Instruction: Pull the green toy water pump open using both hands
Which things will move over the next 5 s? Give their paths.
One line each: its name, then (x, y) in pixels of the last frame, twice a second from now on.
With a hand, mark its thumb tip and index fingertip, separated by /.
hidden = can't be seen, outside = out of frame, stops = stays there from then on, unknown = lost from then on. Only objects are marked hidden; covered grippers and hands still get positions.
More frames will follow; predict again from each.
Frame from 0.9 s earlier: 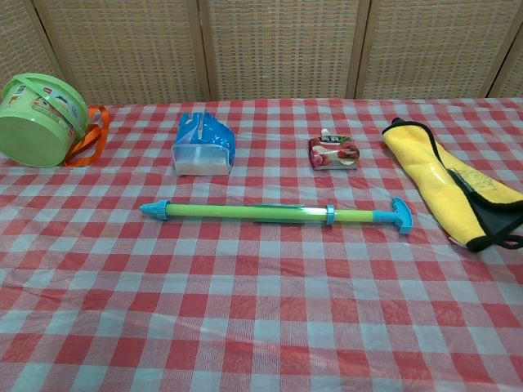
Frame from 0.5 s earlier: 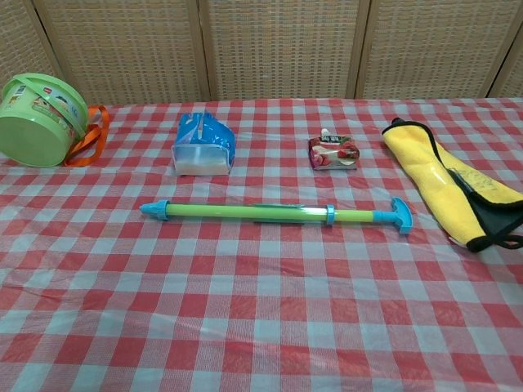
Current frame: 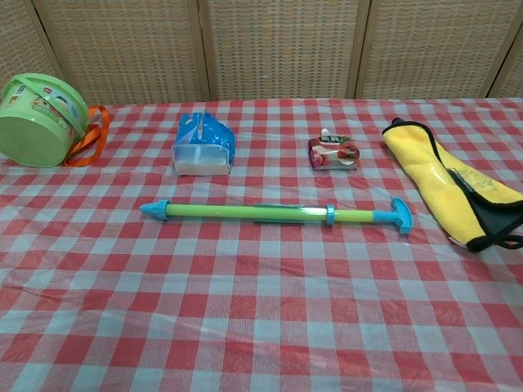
green toy water pump: (276, 213) (276, 213) (276, 213) (276, 213) (277, 214) (276, 214) (266, 200) (256, 169) (255, 159) (257, 149) (266, 150)
left robot hand: outside outside outside outside outside outside outside (8, 186)/(34, 105) (77, 180)/(93, 127) (121, 174)/(131, 141) (134, 172)/(141, 141)
right robot hand: outside (450, 194)/(417, 116) (375, 212)/(359, 176) (360, 217)/(351, 195) (364, 225)/(359, 206) (367, 222)/(364, 206) (362, 195)/(360, 179) (352, 167)/(351, 151) (350, 159)/(350, 142) (354, 152)/(355, 134) (362, 154)/(363, 136)

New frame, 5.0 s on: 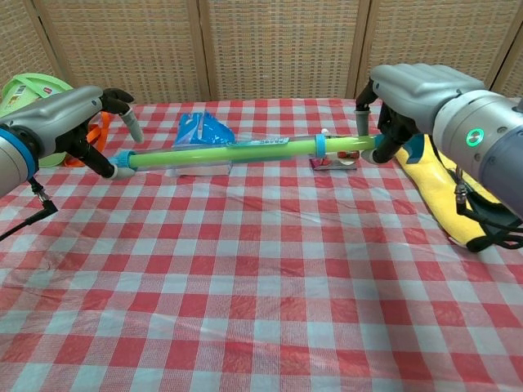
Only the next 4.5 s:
green toy water pump: (266, 150) (268, 147) (265, 147) (252, 146) (249, 151) (254, 157) (289, 175) (295, 191) (293, 200) (293, 200)
left robot hand: (134, 172)/(141, 141) (140, 164)/(145, 145) (127, 172)/(131, 152) (74, 182)/(79, 161) (43, 193)/(48, 172) (43, 196)/(48, 177) (56, 205)/(71, 143) (46, 206)/(62, 127) (37, 204)/(51, 122) outside
right robot hand: (362, 154)/(363, 136) (364, 154)/(366, 136) (374, 145)/(377, 127) (406, 135)/(409, 117) (430, 134)/(434, 117) (441, 141)/(446, 124) (465, 157)/(465, 126) (472, 166)/(459, 101) (493, 177)/(475, 91) (521, 188)/(511, 106)

